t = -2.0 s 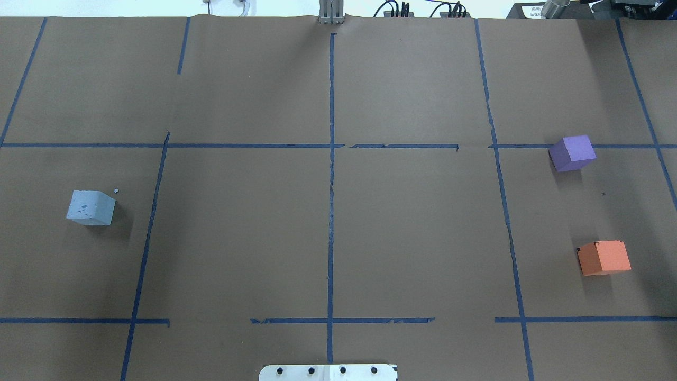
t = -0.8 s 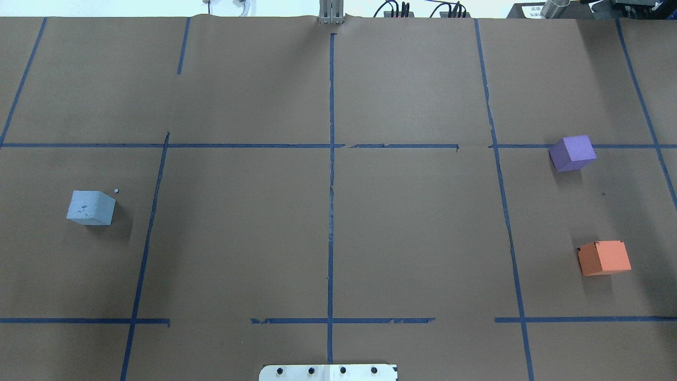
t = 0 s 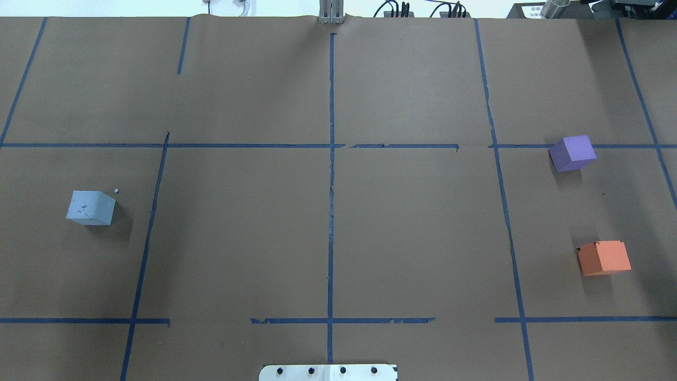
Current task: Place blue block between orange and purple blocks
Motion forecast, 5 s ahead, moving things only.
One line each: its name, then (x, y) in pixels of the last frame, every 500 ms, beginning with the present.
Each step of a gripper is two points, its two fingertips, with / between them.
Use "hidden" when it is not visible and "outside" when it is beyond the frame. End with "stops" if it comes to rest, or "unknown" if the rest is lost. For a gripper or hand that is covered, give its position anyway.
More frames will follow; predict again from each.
light blue block: (91, 207) (91, 207) (91, 207) (91, 207) (100, 208) (180, 184) (292, 189) (327, 191) (333, 191) stops
robot's left gripper: outside outside (18, 189)/(60, 189) (68, 199)/(108, 200) (80, 210)/(117, 211) (171, 184)/(193, 184) (287, 190)/(310, 190) (319, 193)/(342, 195) (315, 186)/(353, 190) (275, 157)/(317, 158) (155, 151)/(198, 153)
robot's right gripper: outside outside outside outside outside outside outside outside outside (634, 159)/(672, 157) (473, 157)/(511, 158)

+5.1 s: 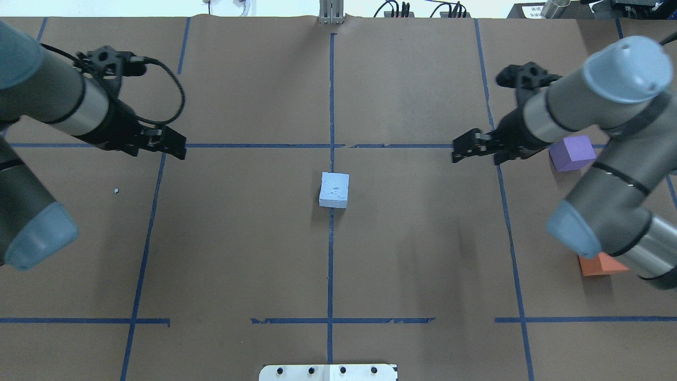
light blue block: (334, 190) (334, 190) (334, 190) (334, 190) (362, 190) (440, 190) (519, 190) (580, 191) (590, 198) (589, 200) (584, 203)
robot's left gripper: (143, 151)/(187, 154) (88, 155)/(133, 159) (86, 156)/(131, 160) (86, 156)/(131, 160) (86, 155)/(131, 159) (85, 155)/(130, 159) (76, 161)/(122, 165) stops
robot's right gripper: (457, 158)/(495, 160) (336, 168)/(376, 173) (311, 180)/(350, 183) (315, 192)/(353, 193) (323, 183)/(348, 184) (404, 173)/(430, 175) (525, 185)/(551, 186) (567, 192)/(592, 192) (577, 200)/(602, 199) (576, 202)/(601, 201) (569, 205)/(595, 203)

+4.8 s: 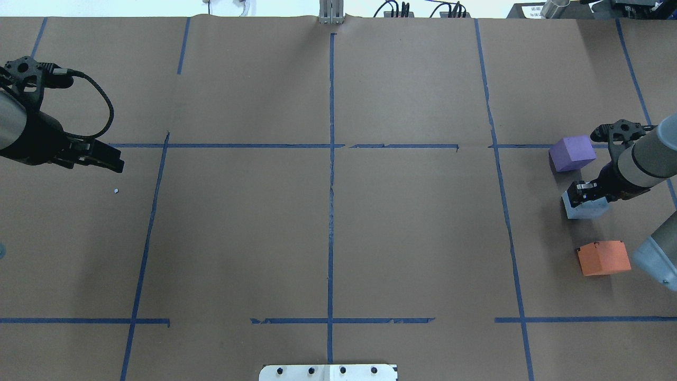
robot's left gripper: (74, 163)/(120, 166) (69, 167)/(115, 171) (6, 163)/(51, 177) outside outside outside outside outside stops
robot's right gripper: (572, 203)/(597, 202) (568, 203)/(607, 200) (638, 176)/outside outside outside outside outside stops

